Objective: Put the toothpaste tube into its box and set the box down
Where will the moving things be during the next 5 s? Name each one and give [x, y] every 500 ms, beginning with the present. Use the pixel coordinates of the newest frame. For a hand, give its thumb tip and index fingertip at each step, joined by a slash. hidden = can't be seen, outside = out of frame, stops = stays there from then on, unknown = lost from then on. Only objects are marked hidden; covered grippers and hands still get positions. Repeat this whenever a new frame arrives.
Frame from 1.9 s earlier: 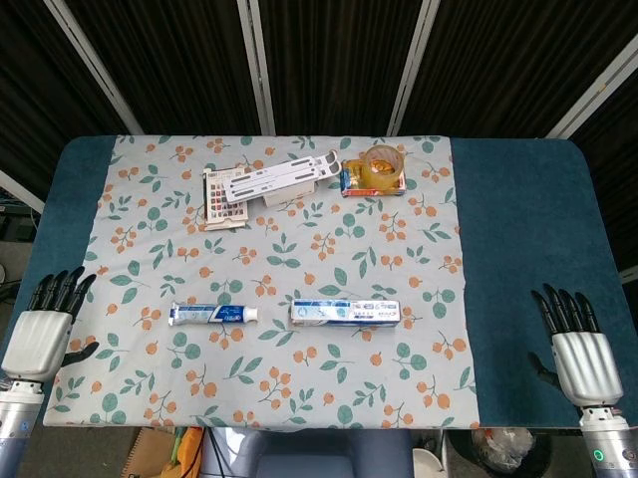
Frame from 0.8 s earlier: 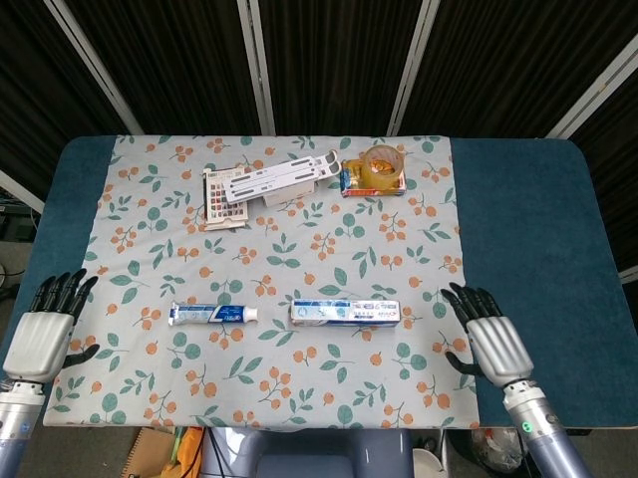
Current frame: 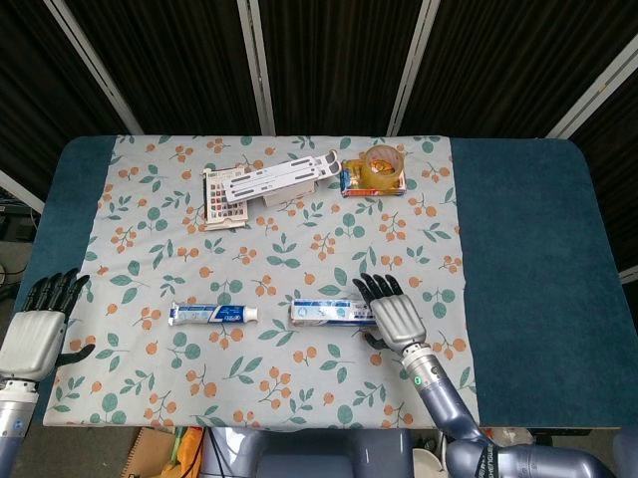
blue and white toothpaste tube: [212, 314] [212, 314] [212, 314] [212, 314] [212, 314] [214, 314] [214, 315] [214, 315] [217, 313] [221, 286] [249, 249]
blue and white toothpaste box: [345, 313] [345, 313] [344, 313] [367, 301] [386, 292] [396, 289] [395, 288] [394, 289] [399, 289] [411, 287] [418, 292]
left robot hand: [94, 346]/[89, 276] [95, 345]/[90, 275] [96, 347]/[92, 277] [131, 332]/[136, 283] [175, 318]/[183, 288] [205, 314]/[213, 297] [206, 322]/[214, 298] [201, 327]/[209, 296] [201, 323]/[208, 300] [201, 294]/[213, 270] [229, 249]/[247, 224]
right robot hand: [365, 334]/[353, 280] [356, 328]/[348, 293] [356, 329]/[353, 301] [378, 318]/[378, 289] [395, 310]/[397, 281] [404, 307]/[406, 278] [402, 307]/[405, 277] [401, 308]/[404, 278] [405, 308]/[408, 278] [417, 307]/[423, 276] [423, 312]/[431, 280]

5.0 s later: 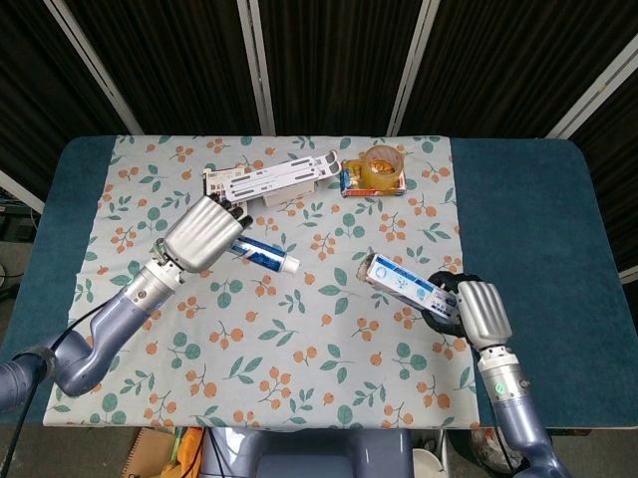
blue and white toothpaste tube: [249, 249] [274, 241] [282, 245] [302, 246] [326, 251] [354, 251] [385, 248] [410, 232] [428, 217] [488, 192] [607, 246]
blue and white toothpaste box: [418, 292] [410, 293] [408, 297] [412, 296] [416, 295] [418, 291] [423, 283] [434, 270] [442, 254] [496, 227] [578, 258]
left robot hand: [229, 249]/[247, 224] [256, 242]/[280, 217] [265, 245]/[290, 219] [285, 246]/[310, 221] [309, 248]/[334, 226] [337, 248]/[368, 237] [372, 227]/[400, 208] [384, 211]/[417, 176] [361, 196]/[387, 150] [234, 237]/[260, 213] [142, 309]/[155, 267]
right robot hand: [423, 312]/[431, 280] [416, 314]/[422, 282] [414, 318]/[420, 285] [417, 317]/[423, 284] [418, 317]/[425, 283] [413, 311]/[424, 275] [411, 299]/[428, 262] [424, 284]/[446, 251] [435, 276]/[461, 248] [485, 254]/[520, 225] [557, 256]/[547, 229]

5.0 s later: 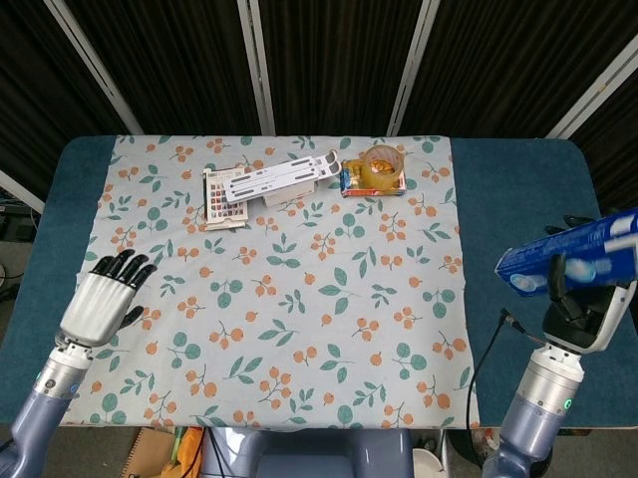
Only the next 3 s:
blue and white toothpaste tube: [607, 246] [543, 283] [495, 309] hidden hidden hidden hidden
blue and white toothpaste box: [578, 258] [533, 287] [494, 310] [458, 330] [409, 342] [395, 330] [395, 330]
left robot hand: [142, 309]/[155, 267] [138, 326]/[151, 285] [135, 332]/[147, 291] [132, 334]/[144, 291] [134, 336]/[146, 293] [129, 333]/[139, 288] [111, 330]/[116, 271]
right robot hand: [557, 256]/[547, 229] [529, 262]/[528, 243] [475, 279]/[481, 263] [404, 319]/[407, 295] [355, 338]/[348, 299] [350, 336]/[352, 275] [455, 344]/[456, 279]

